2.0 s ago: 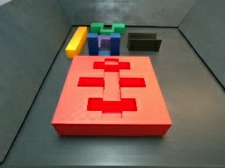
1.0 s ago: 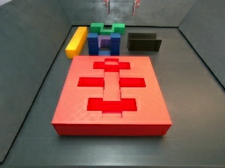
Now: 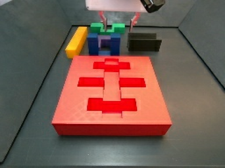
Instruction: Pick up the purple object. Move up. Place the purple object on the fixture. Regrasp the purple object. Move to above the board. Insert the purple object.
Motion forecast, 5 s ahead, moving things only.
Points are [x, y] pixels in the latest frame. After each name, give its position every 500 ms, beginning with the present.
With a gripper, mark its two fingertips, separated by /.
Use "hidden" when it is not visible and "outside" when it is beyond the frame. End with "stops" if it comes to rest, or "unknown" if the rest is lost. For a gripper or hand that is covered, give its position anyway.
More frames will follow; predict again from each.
purple U-shaped block: [104, 44] [104, 44] [104, 44] [104, 44] [104, 44] [104, 44] [104, 43] [103, 43] [103, 42] [102, 37] [104, 29]
gripper: [130, 31]/[106, 31] [129, 36]/[106, 36] [128, 40]/[106, 40] [127, 45]/[106, 45] [127, 48]/[105, 48] [126, 50]/[105, 50] [120, 50]/[110, 50] [118, 50]/[108, 49] [116, 50]/[107, 50] [117, 39]/[106, 39] [116, 39]/[106, 39]

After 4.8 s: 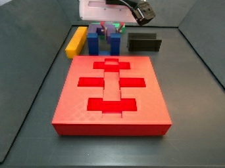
purple U-shaped block: [102, 33] [108, 23] [114, 13] [127, 3] hidden hidden hidden [145, 9] [147, 16] [150, 25] [148, 28]
gripper: [116, 39]/[106, 39] [116, 38]/[106, 38] [123, 23]/[113, 23] [143, 2]/[131, 3] outside outside outside [161, 1]/[150, 2] [165, 8]/[153, 10] [167, 21]/[156, 22] [164, 29]/[154, 30]

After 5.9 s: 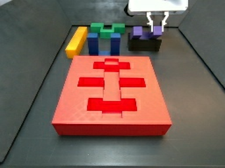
gripper: [162, 31]/[152, 32] [168, 31]/[145, 32] [173, 24]/[149, 25] [180, 19]/[154, 23] [189, 20]/[161, 24] [187, 27]/[158, 26] [183, 24]/[157, 25] [174, 19]/[150, 19] [168, 24]/[146, 24] [164, 27]/[142, 26] [164, 30]/[142, 28]

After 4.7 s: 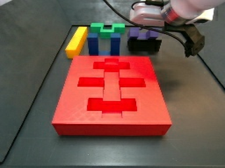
purple U-shaped block: [143, 35] [143, 35] [143, 35] [144, 35] [145, 35] [146, 33] [146, 32] [152, 9] hidden hidden hidden
gripper: [163, 29]/[141, 27] [164, 31]/[142, 29] [166, 33]/[144, 31] [165, 35]/[144, 34] [160, 35]/[150, 34] [162, 32]/[152, 32] [161, 32]/[151, 32] [169, 7]/[158, 7] outside outside outside

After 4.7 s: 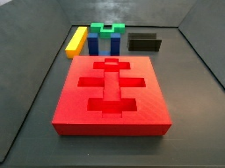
purple U-shaped block: hidden hidden hidden [101, 4] [105, 25] [102, 60] [110, 75] [117, 89] [111, 90] [111, 97] [114, 102]
gripper: outside outside outside outside [141, 6]/[116, 7] [137, 50]/[114, 51] [149, 75]/[127, 77] [147, 81]/[126, 81] [138, 75]/[118, 76] [138, 90]/[119, 91] [140, 97]/[122, 97]

